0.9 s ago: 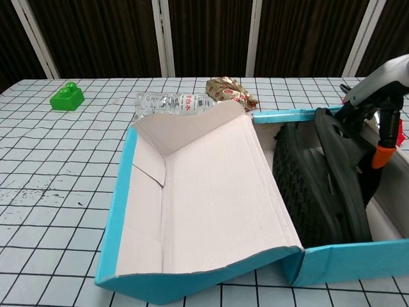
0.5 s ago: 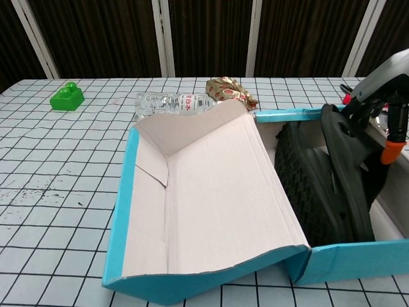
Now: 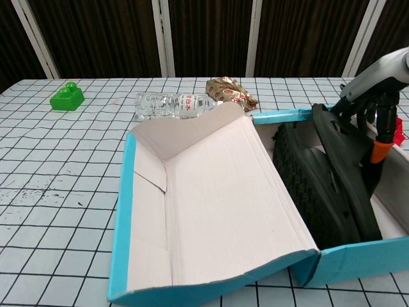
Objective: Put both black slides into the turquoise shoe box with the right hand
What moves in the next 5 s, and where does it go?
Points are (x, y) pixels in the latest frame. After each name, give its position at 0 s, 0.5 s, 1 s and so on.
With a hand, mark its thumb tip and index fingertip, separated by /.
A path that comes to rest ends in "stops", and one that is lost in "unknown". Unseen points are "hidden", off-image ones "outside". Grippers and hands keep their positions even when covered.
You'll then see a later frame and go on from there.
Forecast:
turquoise shoe box: (268, 198) (266, 203) (267, 203) (267, 203) (267, 203) (268, 203) (269, 205) (268, 205) stops
black slide: (350, 168) (344, 164) (349, 170) (349, 171) (349, 171) (349, 172) (351, 174) (352, 175) (353, 178) (355, 182) (357, 184)
five-fingered robot hand: (374, 161)/(331, 115) (363, 154)/(317, 106) (370, 149)/(324, 108) (372, 135)/(327, 97) (331, 123)/(312, 105) (306, 133)/(302, 125) (301, 141)/(298, 133) (294, 143)/(291, 135) (289, 144)/(286, 136) (288, 144)/(285, 137) (297, 113)/(297, 107)

